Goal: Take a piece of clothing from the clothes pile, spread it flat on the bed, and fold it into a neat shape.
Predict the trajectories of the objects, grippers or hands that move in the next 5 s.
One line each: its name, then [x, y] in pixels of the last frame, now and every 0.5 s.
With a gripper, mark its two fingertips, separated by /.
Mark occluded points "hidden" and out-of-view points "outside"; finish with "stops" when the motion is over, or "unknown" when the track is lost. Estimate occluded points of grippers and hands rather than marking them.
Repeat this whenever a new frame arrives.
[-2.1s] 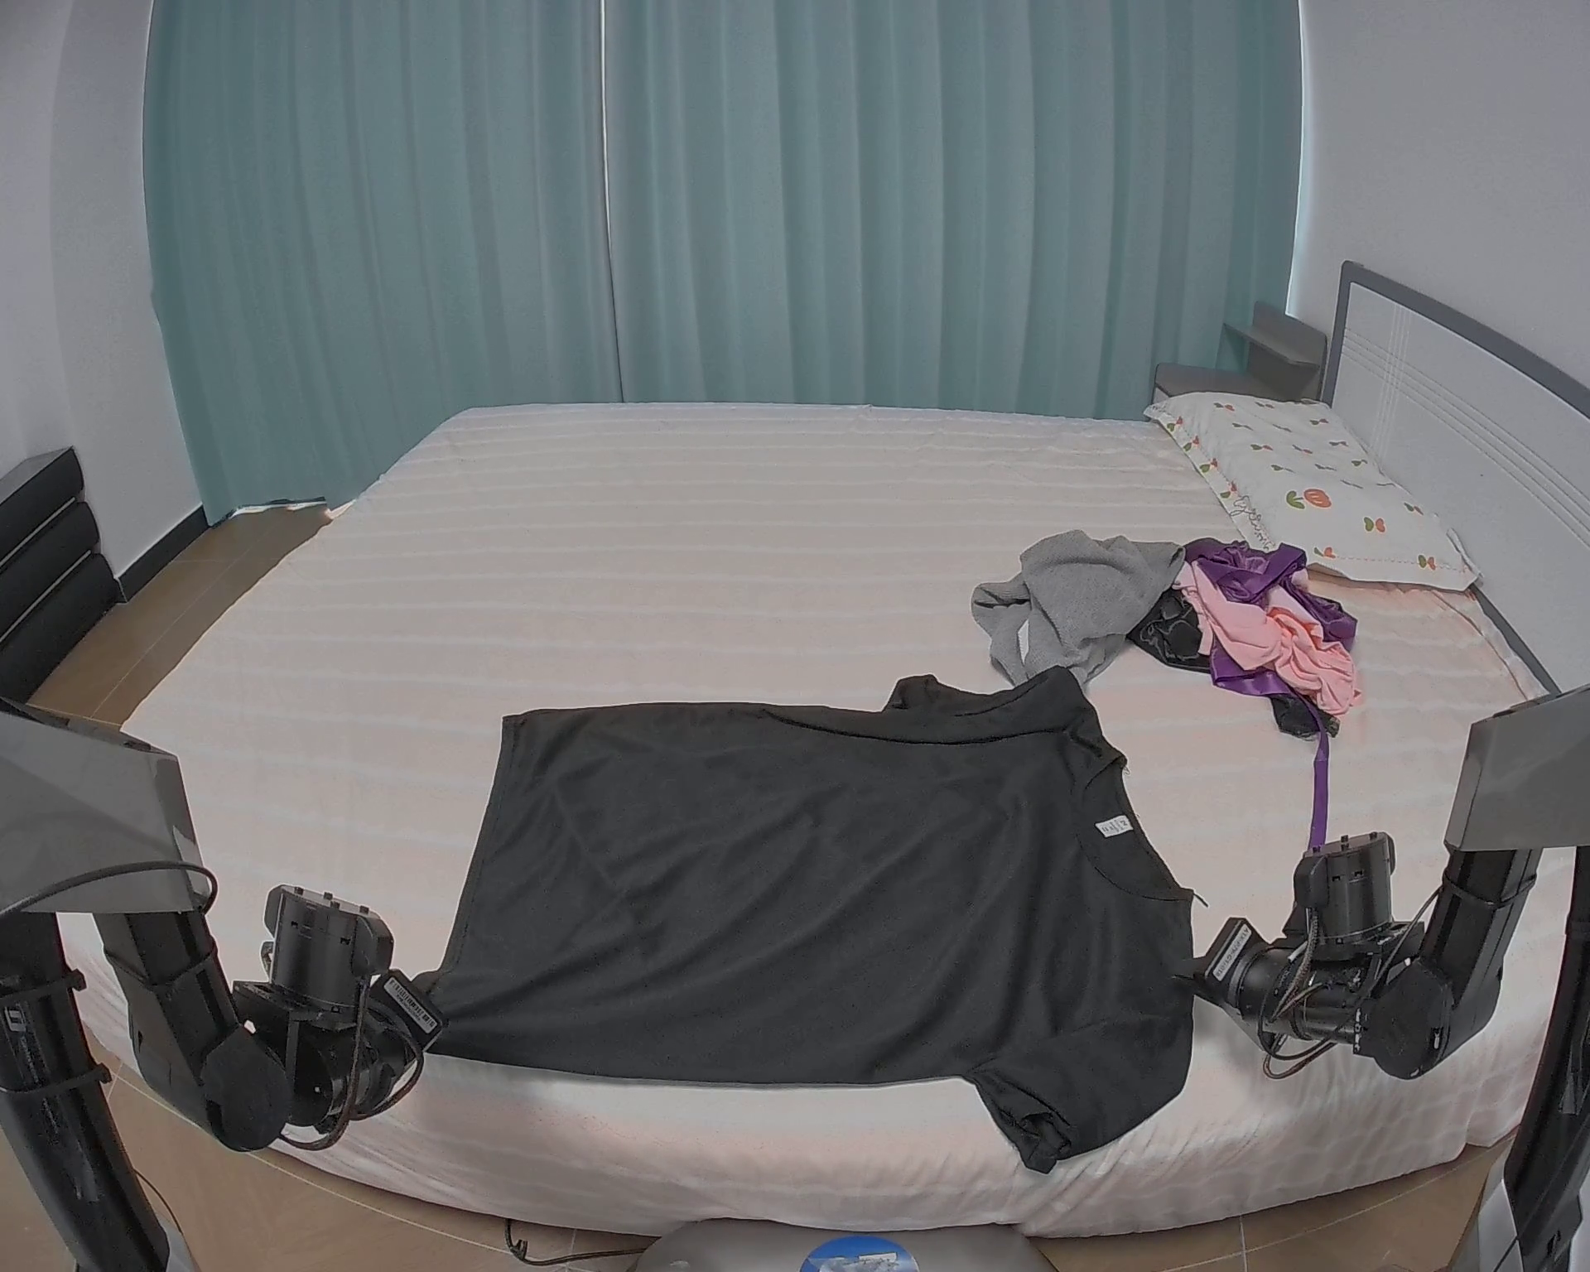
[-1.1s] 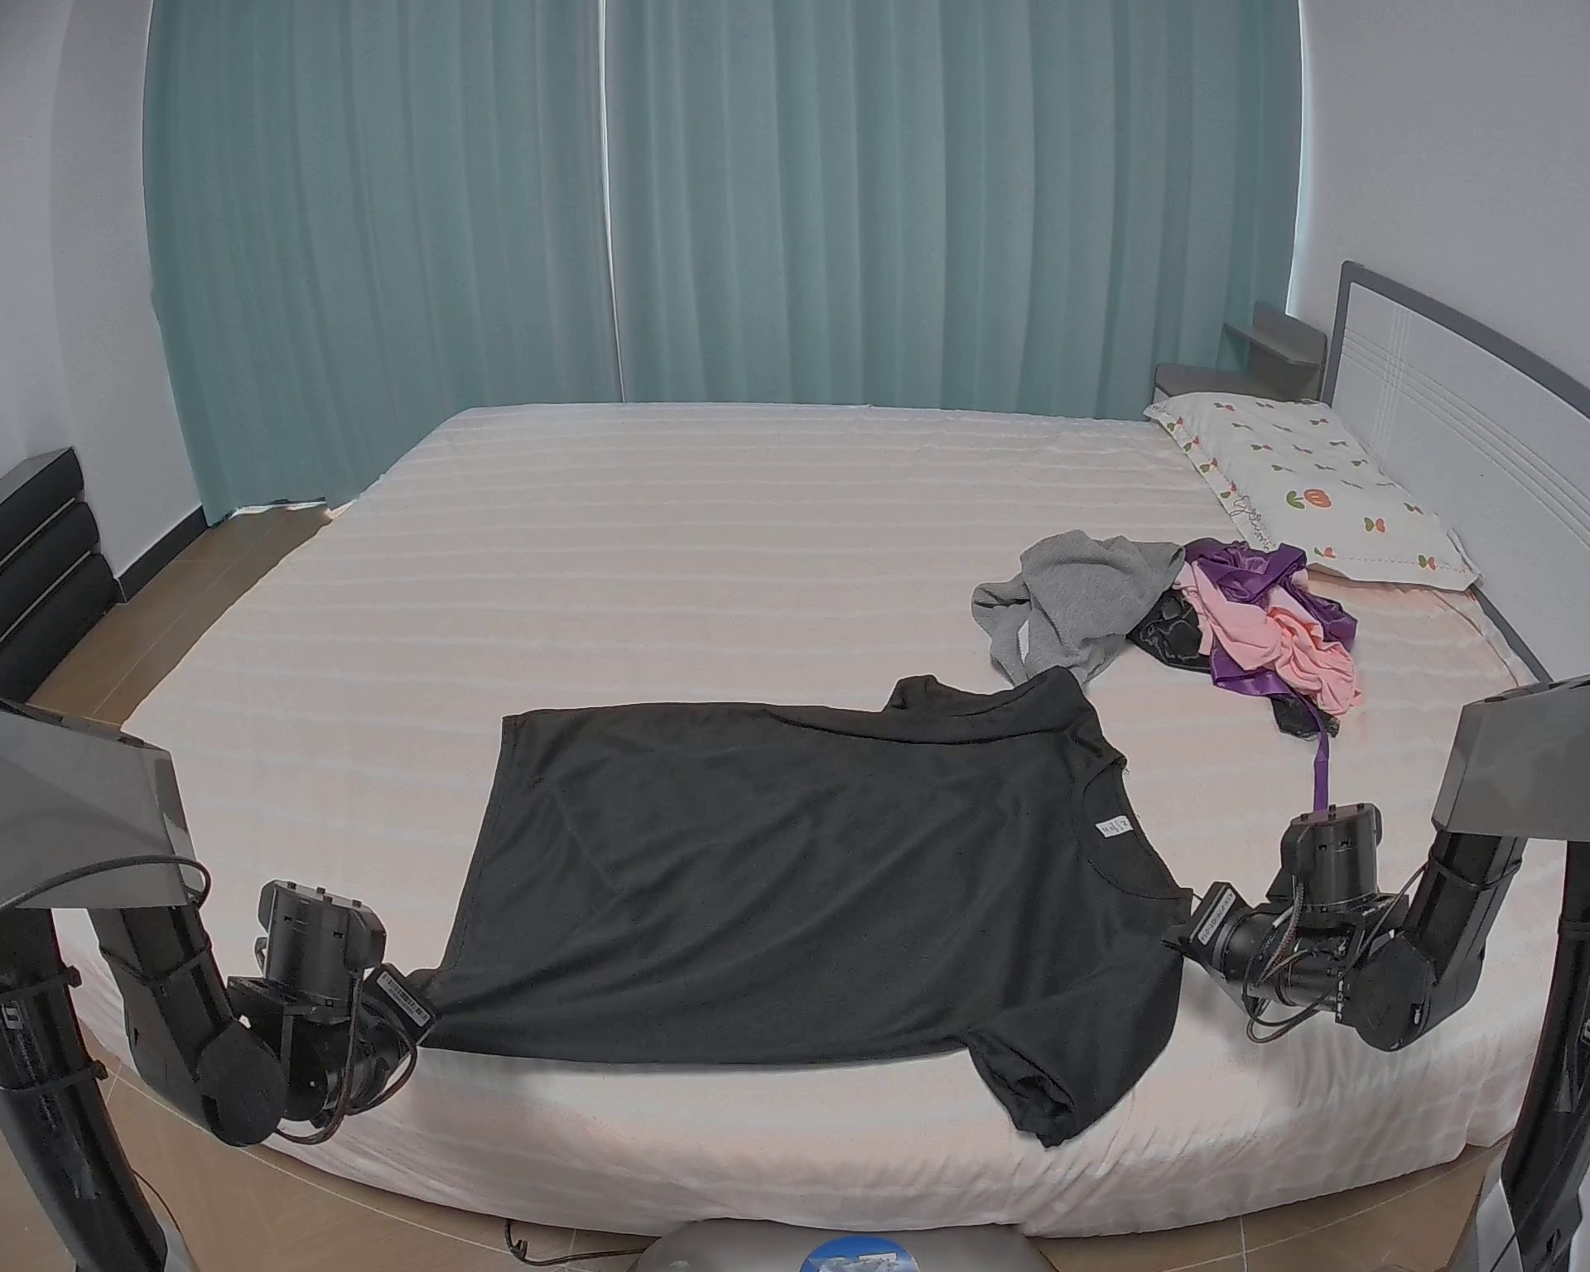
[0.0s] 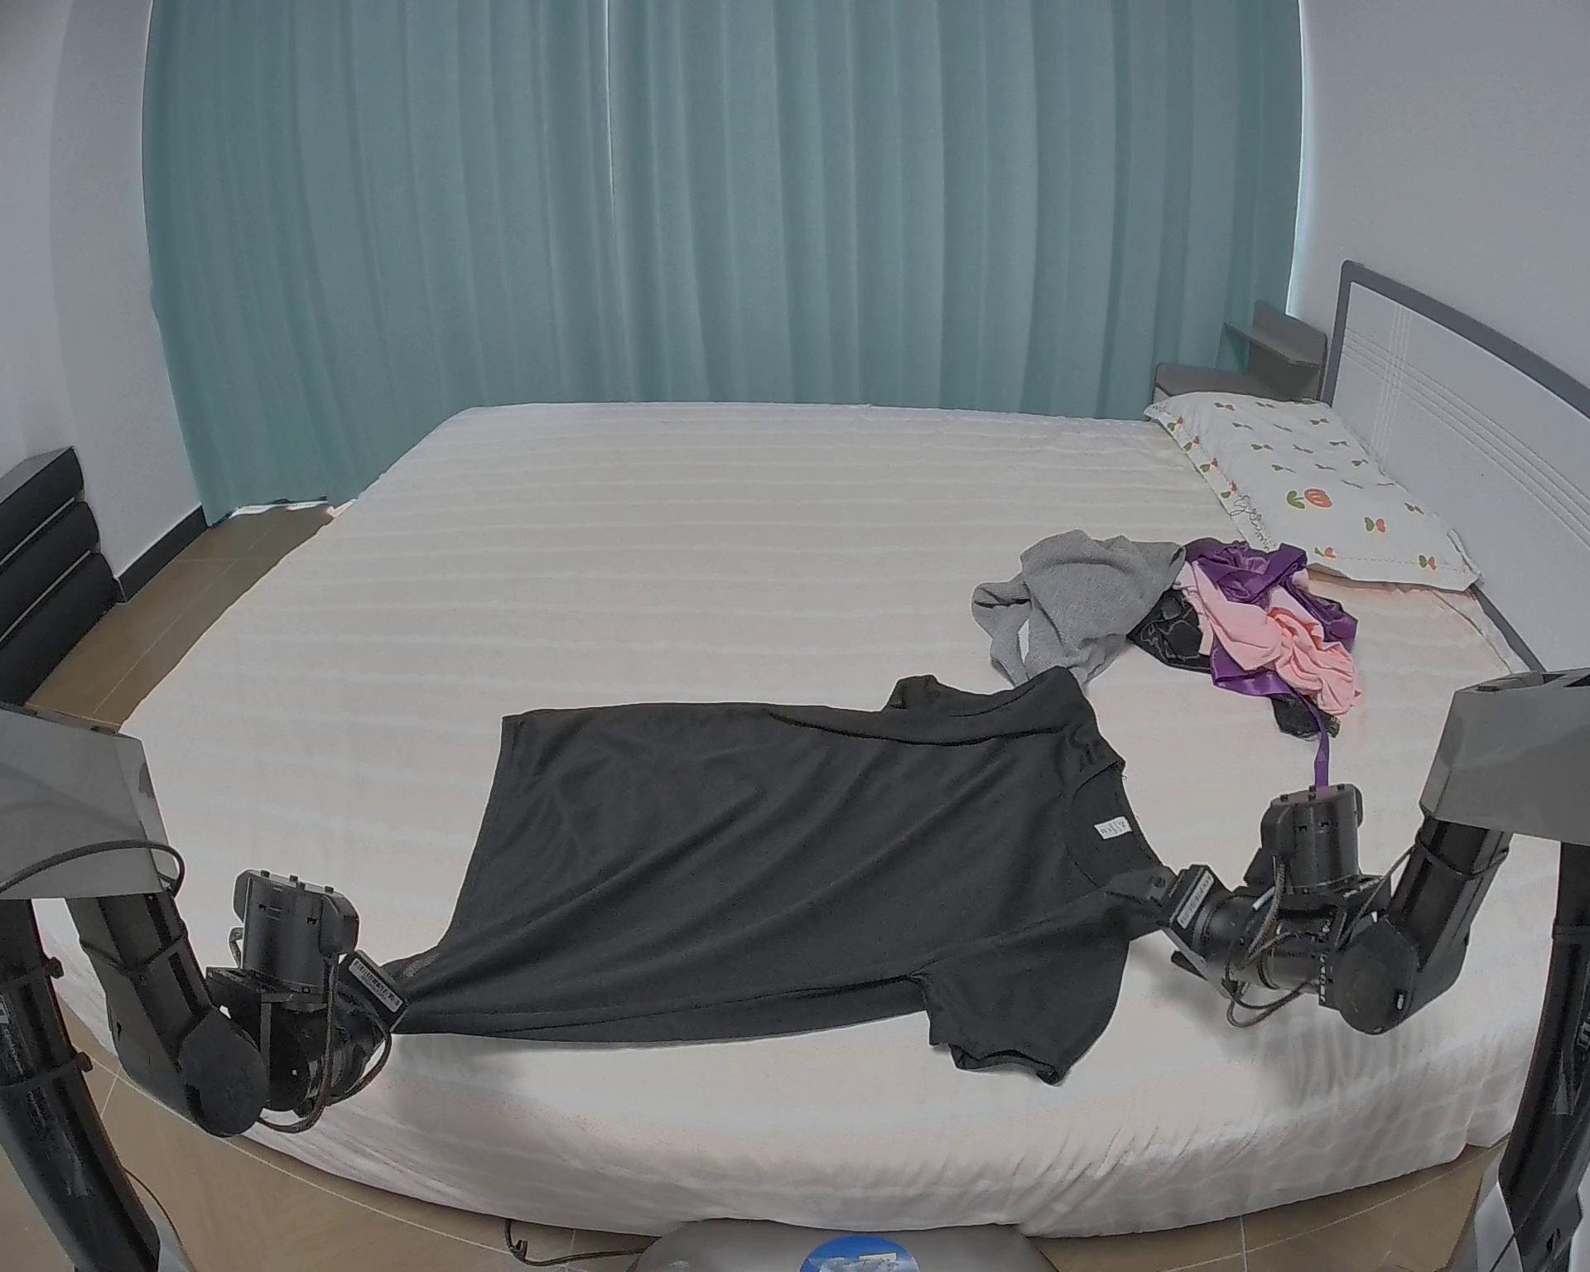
black T-shirt: [820, 874] [817, 876] [816, 879] [823, 890] [830, 900] [831, 910] [830, 920] [830, 922] [832, 920] [838, 927] [835, 934]
robot's left gripper: [374, 1016]/[378, 1011] [374, 1030]/[378, 1025] [373, 1033]/[377, 1028] [374, 1033]/[379, 1028] [374, 1038]/[379, 1033] [375, 1073]/[380, 1068] [381, 1079]/[386, 1075] [380, 1083]/[385, 1079] [382, 1083]/[386, 1079] [383, 1086]/[388, 1081] [374, 1106]/[407, 1075]
robot's right gripper: [1112, 887]/[1174, 953] [1091, 991]/[1159, 1047] [1049, 990]/[1123, 1043] [1061, 998]/[1076, 1008] [1153, 1049]/[1158, 1053] [1179, 1120]/[1184, 1123] [1139, 1040]/[1214, 1093] [1138, 1011]/[1203, 1056] [1188, 1055]/[1192, 1057] [1221, 1089]/[1225, 1092] [1208, 1098]/[1219, 1103]

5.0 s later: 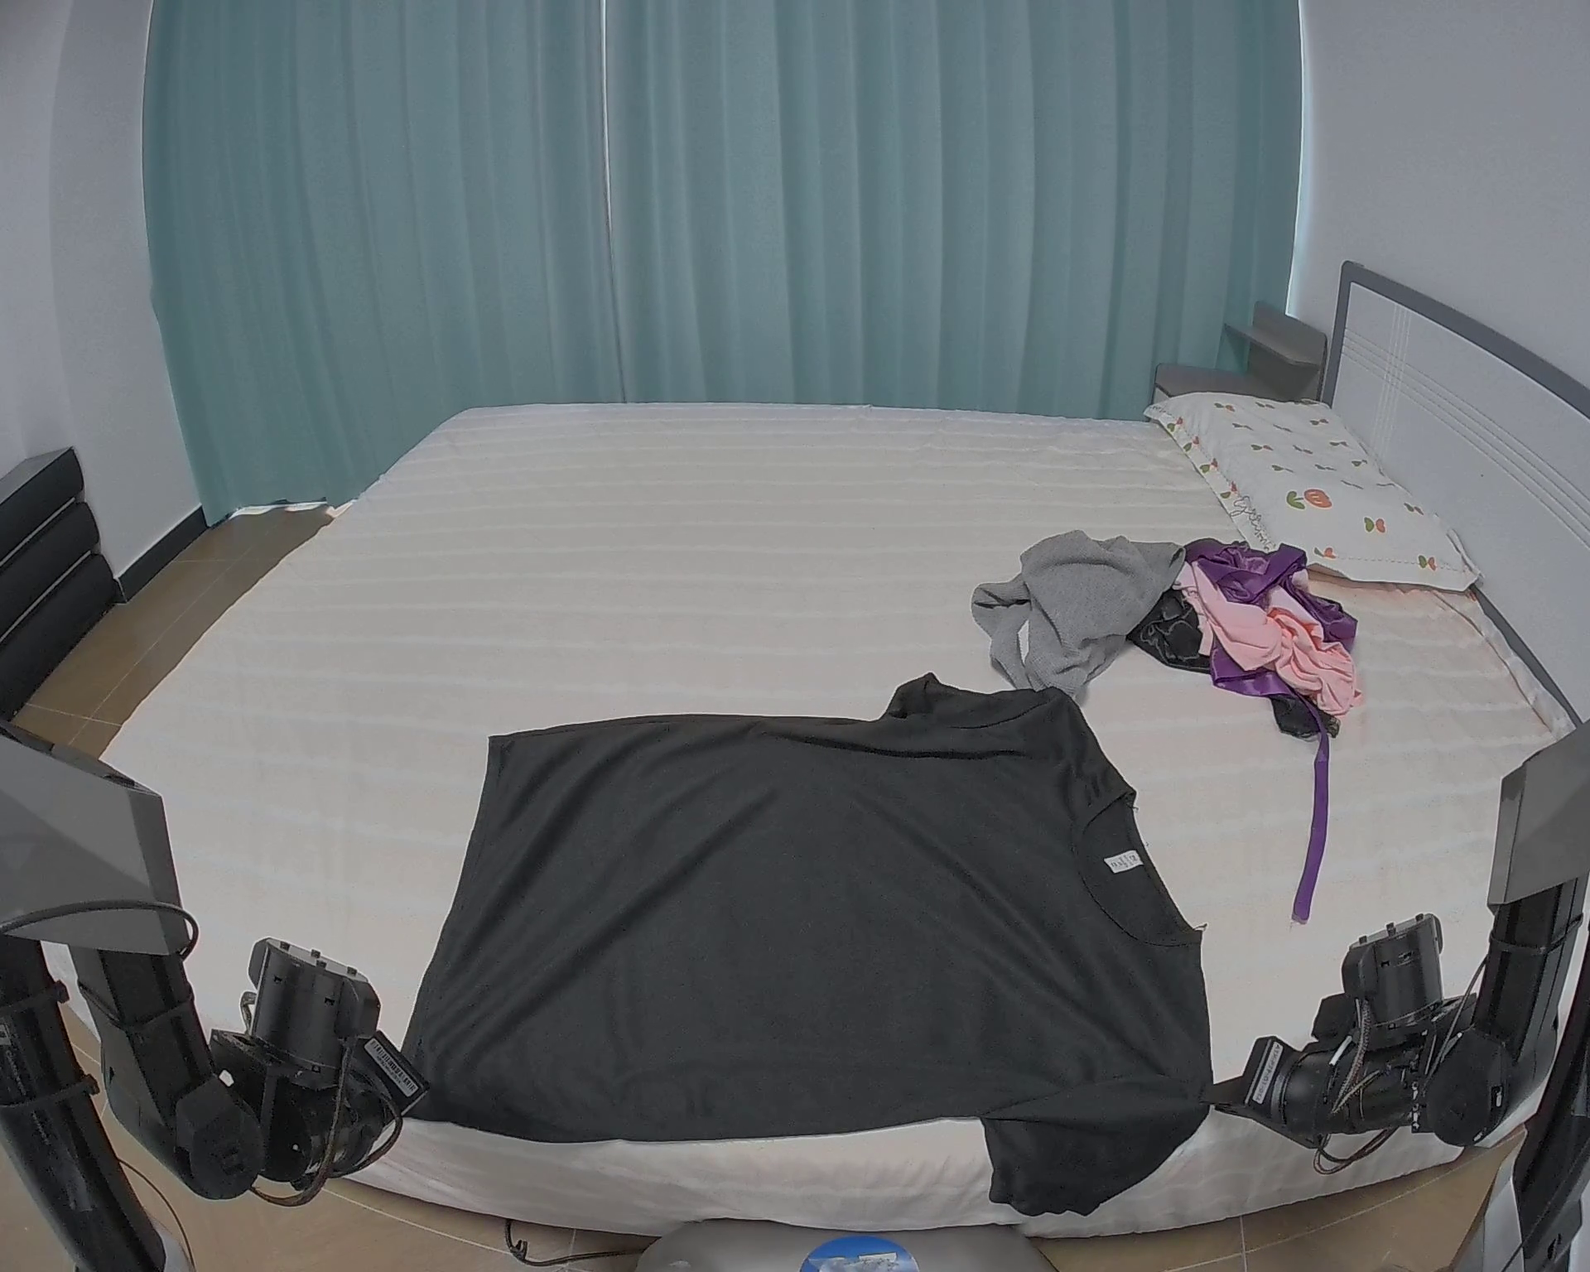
black T-shirt: [835, 934] [832, 937] [832, 937] [846, 940] [859, 944] [867, 966] [867, 986] stops
robot's left gripper: [374, 1106]/[407, 1075] [346, 1109]/[419, 1035] [321, 1103]/[380, 1015] [319, 1101]/[377, 1013] [328, 1092]/[388, 1004] [381, 1077]/[453, 995] [382, 1044]/[451, 956] [408, 1031]/[474, 936] [431, 1018]/[486, 917] [432, 1043]/[485, 944] [428, 1040]/[480, 941]
robot's right gripper: [1208, 1098]/[1219, 1103] [1194, 1032]/[1259, 1085] [1210, 1004]/[1265, 1072] [1210, 1003]/[1265, 1071] [1209, 1002]/[1263, 1071] [1210, 1000]/[1263, 1069] [1210, 996]/[1264, 1065] [1192, 879]/[1245, 956] [1114, 754]/[1173, 828] [1104, 698]/[1164, 760] [1093, 710]/[1151, 754]

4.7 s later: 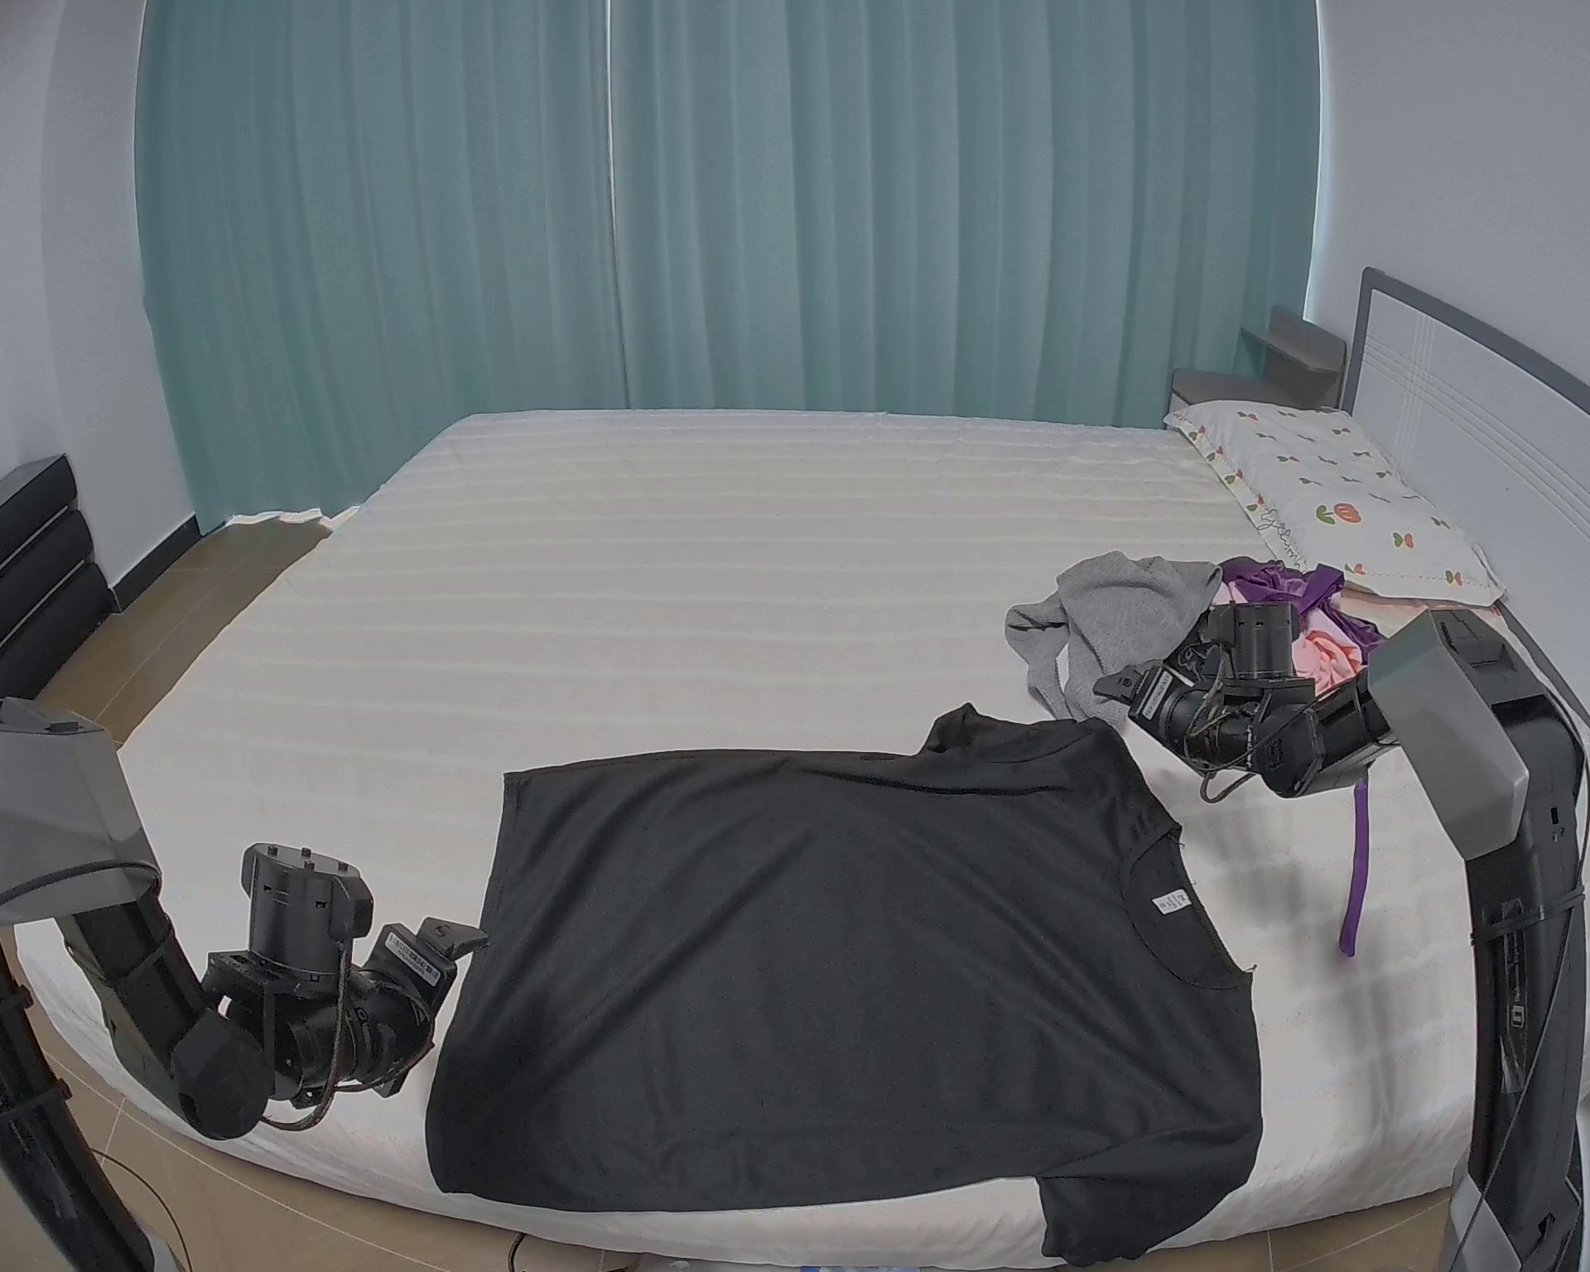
robot's left gripper: [429, 1042]/[481, 943] [429, 1039]/[481, 940] [430, 1036]/[482, 937] [430, 1038]/[483, 939] [430, 1037]/[483, 939] [432, 1031]/[485, 932] [434, 1025]/[487, 926] [447, 971]/[502, 873] [470, 846]/[522, 755] [491, 807]/[548, 732] [537, 810]/[573, 771]
robot's right gripper: [1100, 692]/[1166, 744] [1114, 749]/[1127, 759] [1148, 792]/[1151, 795] [1174, 828]/[1184, 833] [1093, 732]/[1161, 775] [1063, 754]/[1131, 796] [1078, 778]/[1118, 803] [1114, 714]/[1117, 718] [1129, 651]/[1131, 655] [1121, 655]/[1124, 659] [1126, 664]/[1128, 668]

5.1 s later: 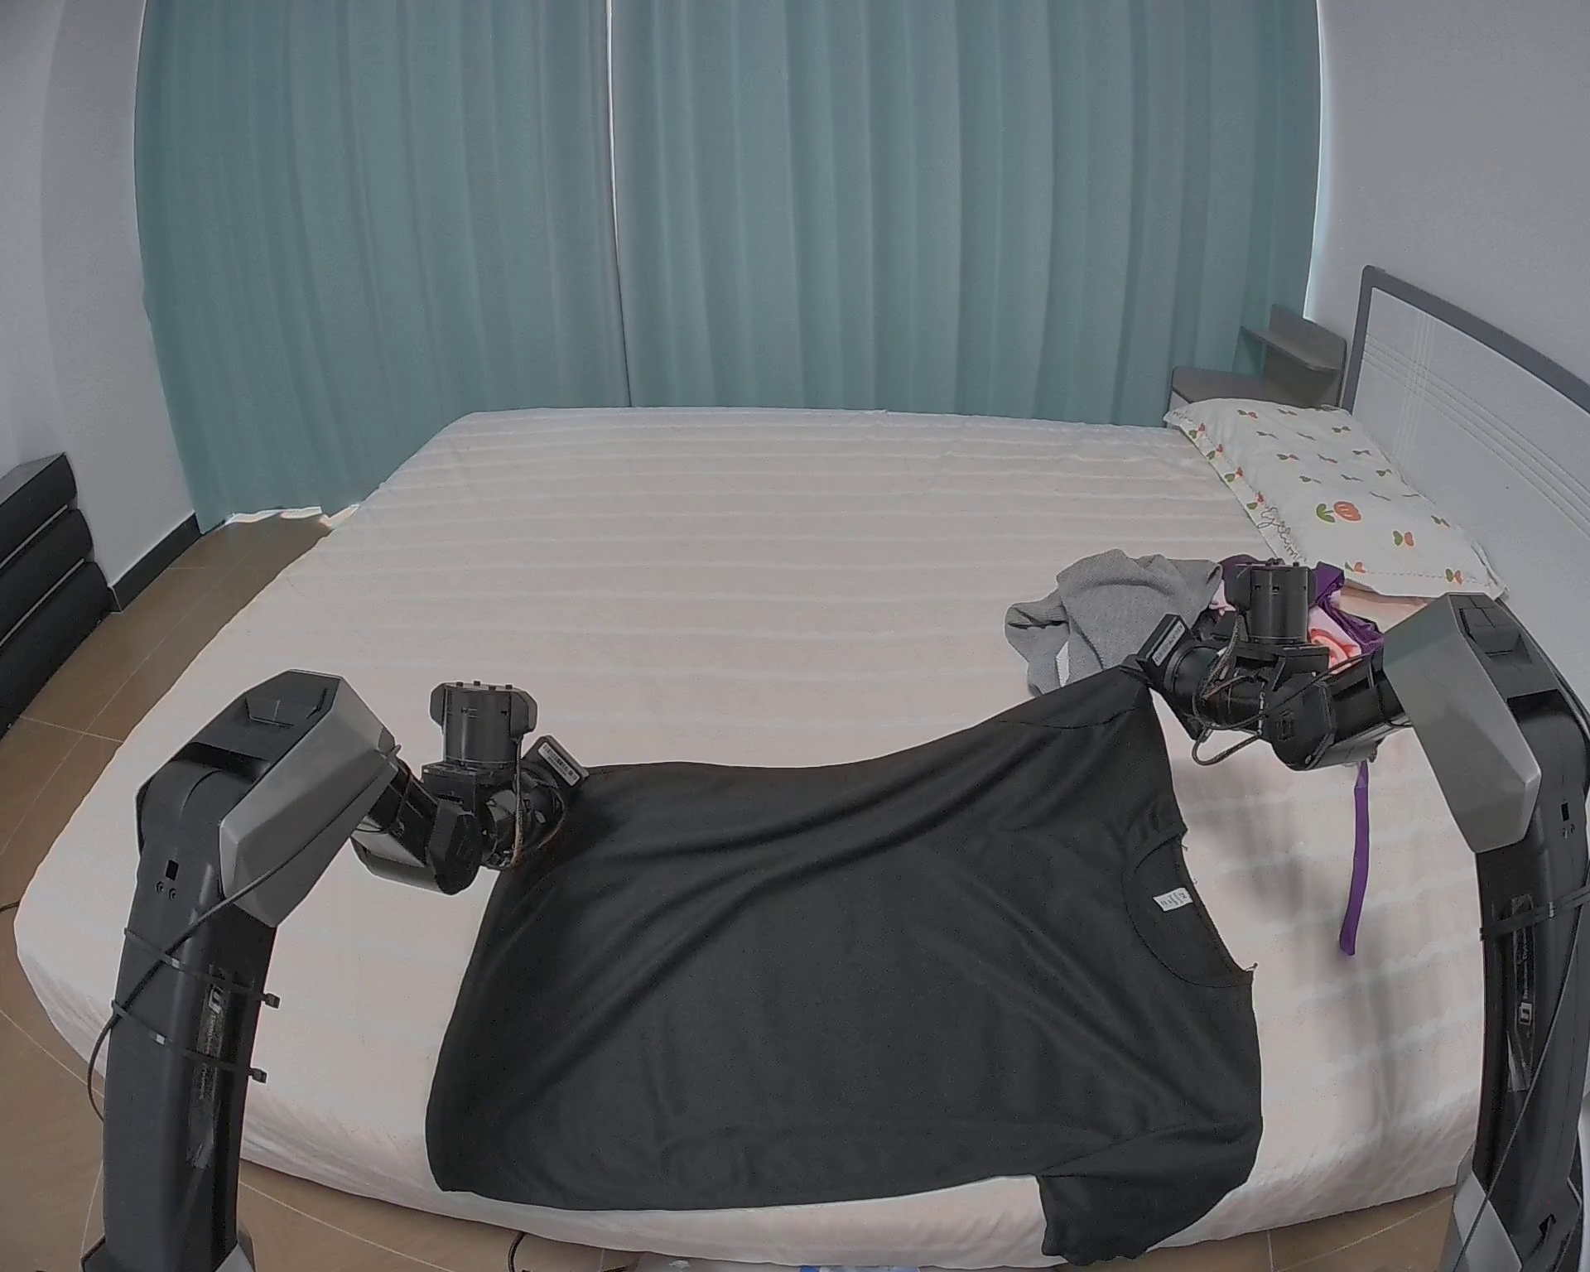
black T-shirt: [877, 974] [867, 939] [855, 929] [857, 943] stops
robot's left gripper: [552, 793]/[565, 779] [502, 702]/[505, 698] [491, 703]/[494, 699] [468, 754]/[523, 682] [422, 773]/[485, 690] [414, 980]/[488, 891] [405, 1138]/[486, 1063] [427, 1097]/[513, 1043] [400, 1115]/[487, 1077] [420, 1111]/[510, 1077] [430, 1105]/[512, 1075]
robot's right gripper: [1127, 669]/[1130, 672] [1130, 635]/[1133, 639] [1119, 635]/[1122, 638] [1096, 655]/[1151, 716] [1176, 739]/[1231, 808] [1239, 916]/[1294, 983] [1265, 987]/[1316, 1050] [1270, 980]/[1320, 1043] stops

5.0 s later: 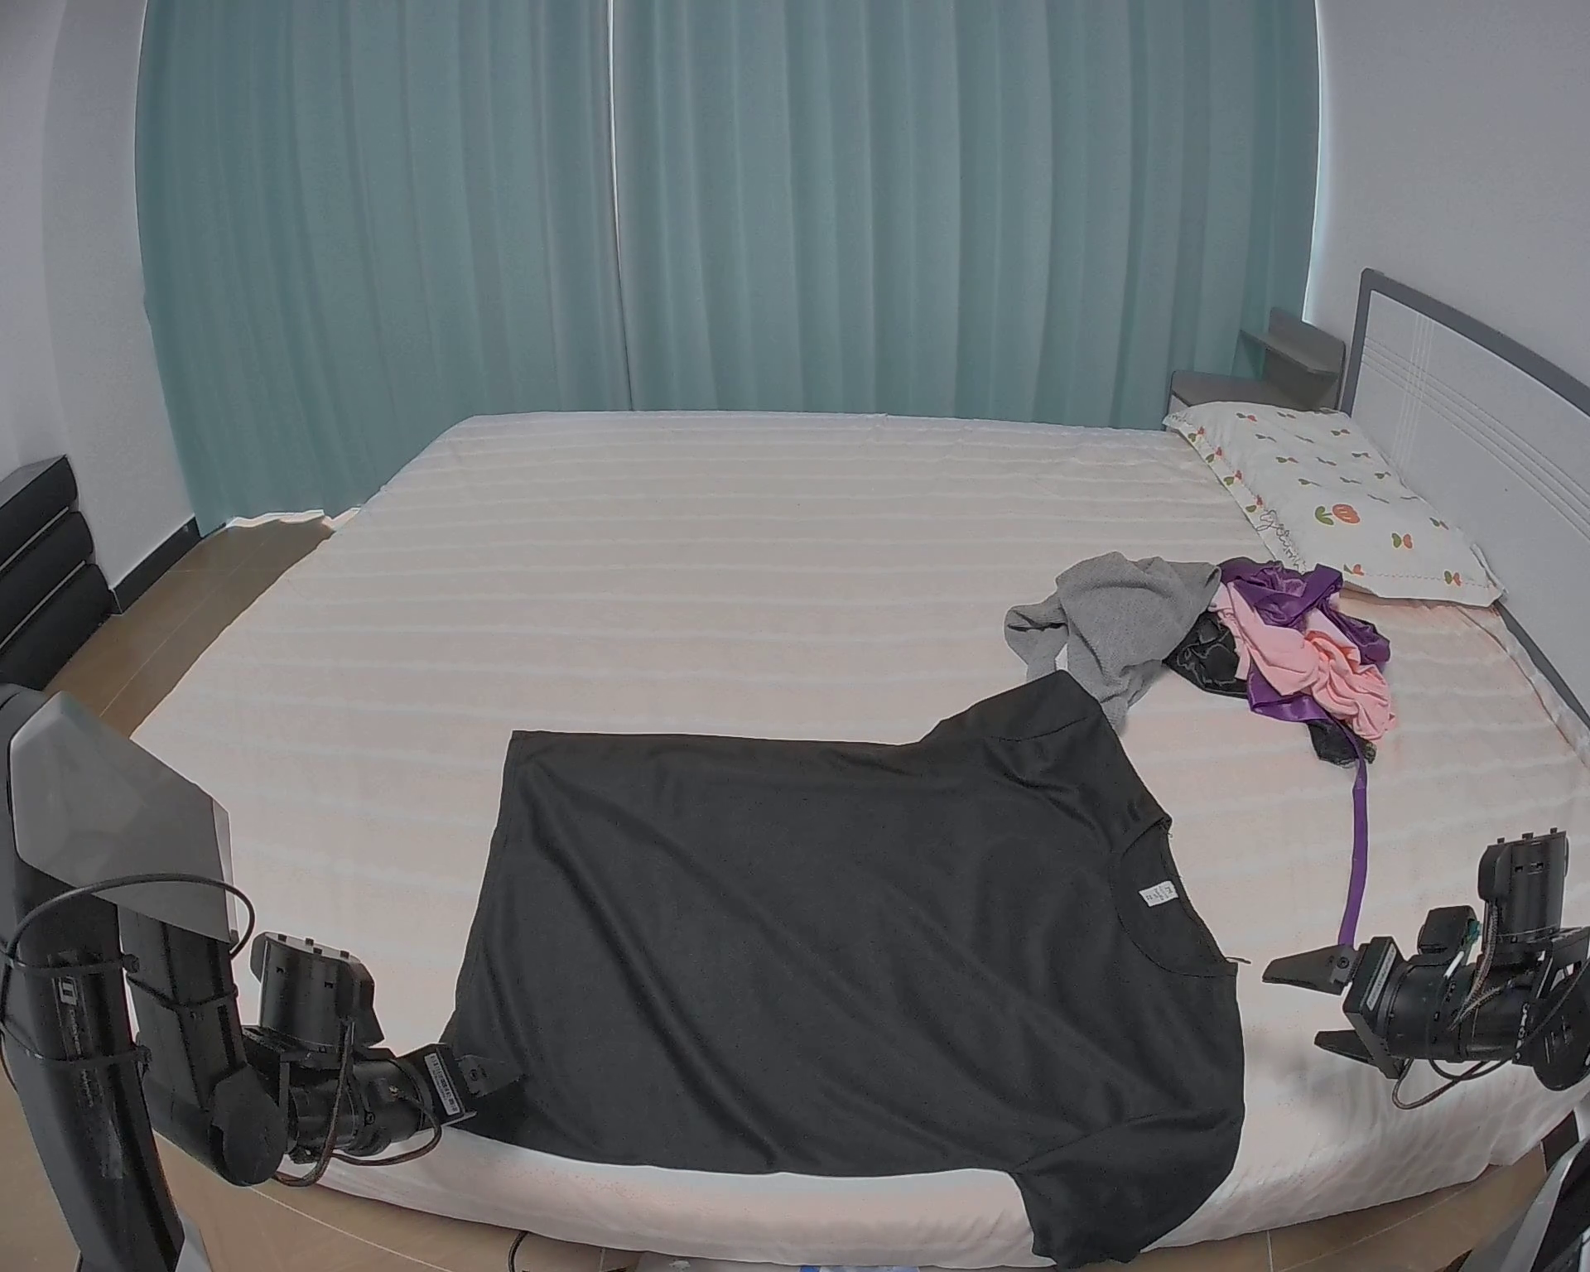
robot's left gripper: [430, 1105]/[512, 1075] [443, 1100]/[449, 1097] stops
robot's right gripper: [1268, 974]/[1319, 1037] [1254, 1002]/[1309, 1060] [1224, 1014]/[1286, 1067] [1178, 1018]/[1238, 1075] [1217, 1037]/[1220, 1040] [1220, 978]/[1223, 981] [1198, 949]/[1245, 999] [1198, 997]/[1259, 1049] [1179, 1067]/[1249, 1102] [1152, 1087]/[1224, 1114] [1134, 1091]/[1207, 1114]

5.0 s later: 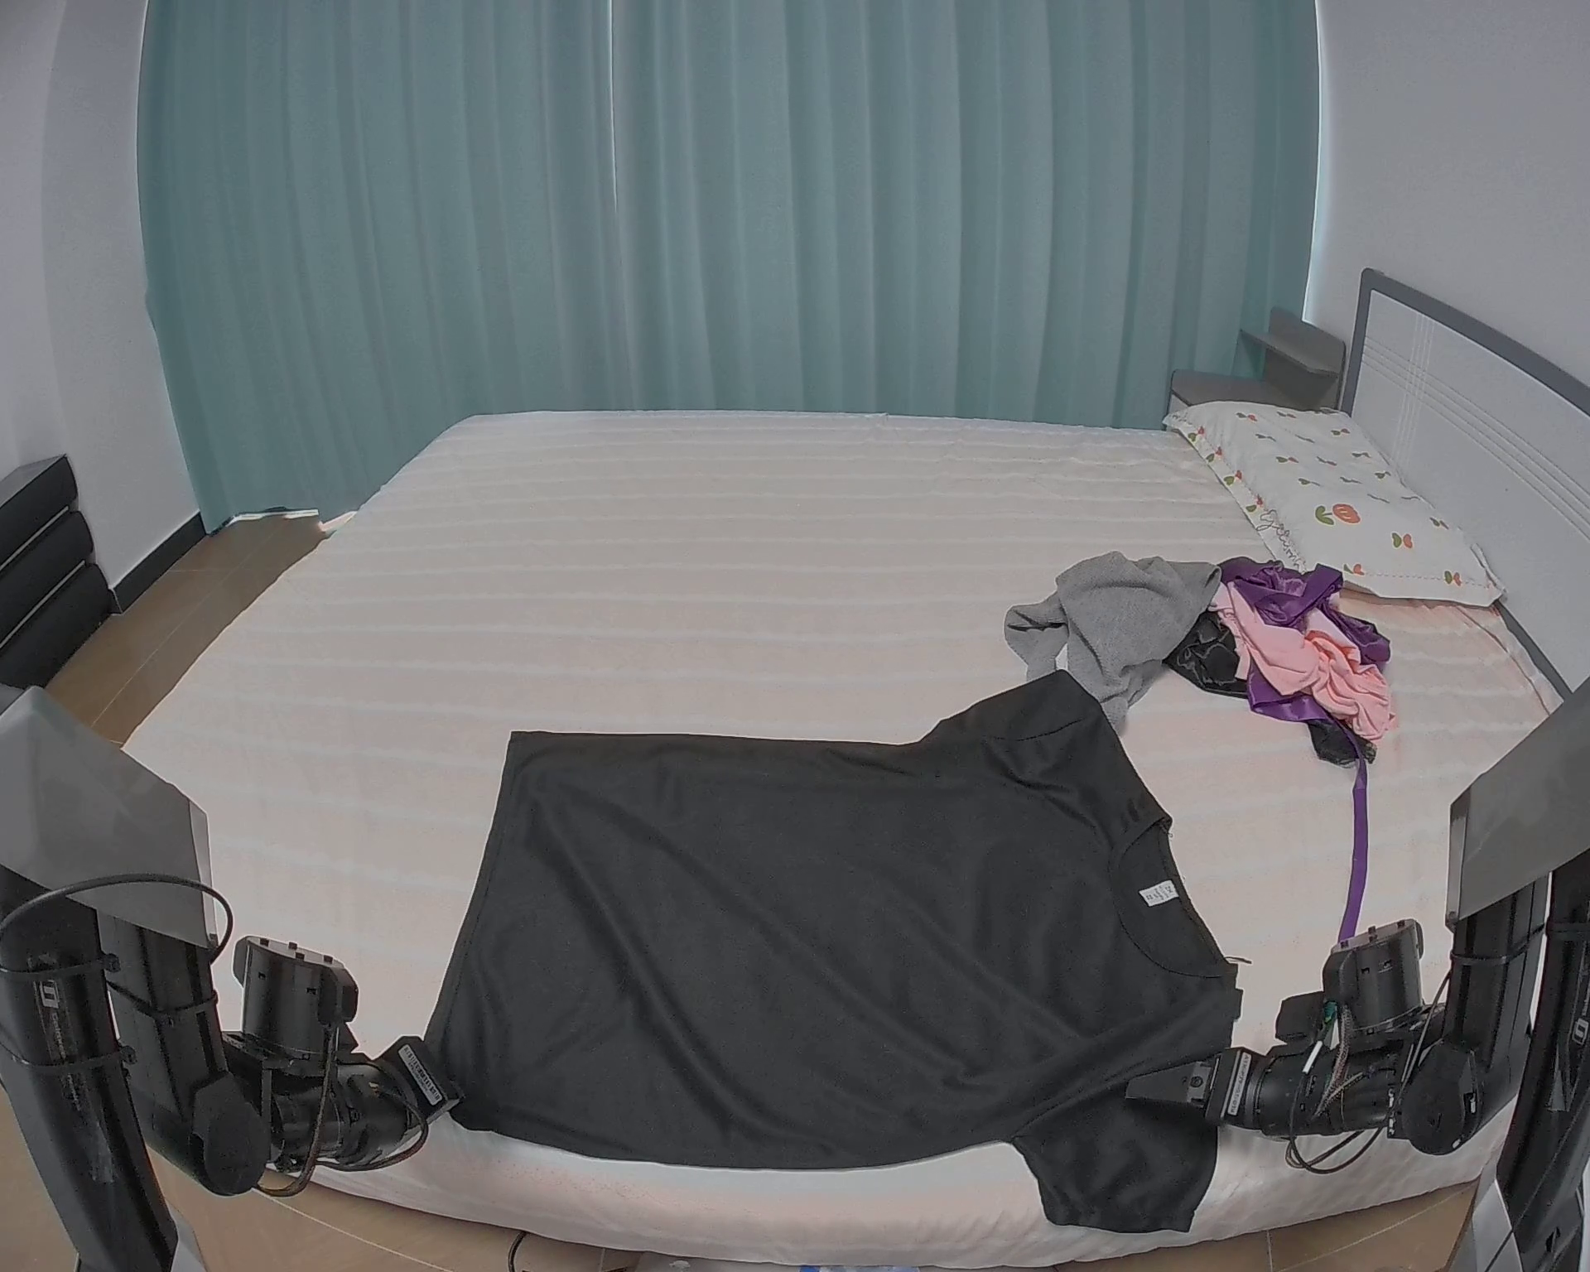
black T-shirt: [855, 946] [855, 946] [855, 953] [858, 960] [862, 973] [862, 992] [862, 1009] [863, 1027] [864, 1038] [867, 1019] [867, 986]
robot's left gripper: [454, 1098]/[459, 1094] [453, 1091]/[457, 1086] [436, 1087]/[440, 1083] [433, 1121]/[438, 1117] [422, 1138]/[428, 1134] [415, 1166]/[422, 1162] [407, 1184]/[414, 1181] [402, 1197]/[409, 1194] [403, 1221]/[410, 1219] [409, 1143]/[416, 1140] [384, 1068]/[390, 1064]
robot's right gripper: [1134, 1091]/[1207, 1114] [1187, 1102]/[1191, 1104] [1220, 1131]/[1224, 1132] [1244, 1146]/[1249, 1147] [1257, 1165]/[1262, 1166] [1263, 1182]/[1267, 1182] [1270, 1193]/[1275, 1193] [1284, 1221]/[1288, 1221] [1289, 1211]/[1293, 1211] [1285, 1149]/[1290, 1150] [1270, 1064]/[1274, 1066]

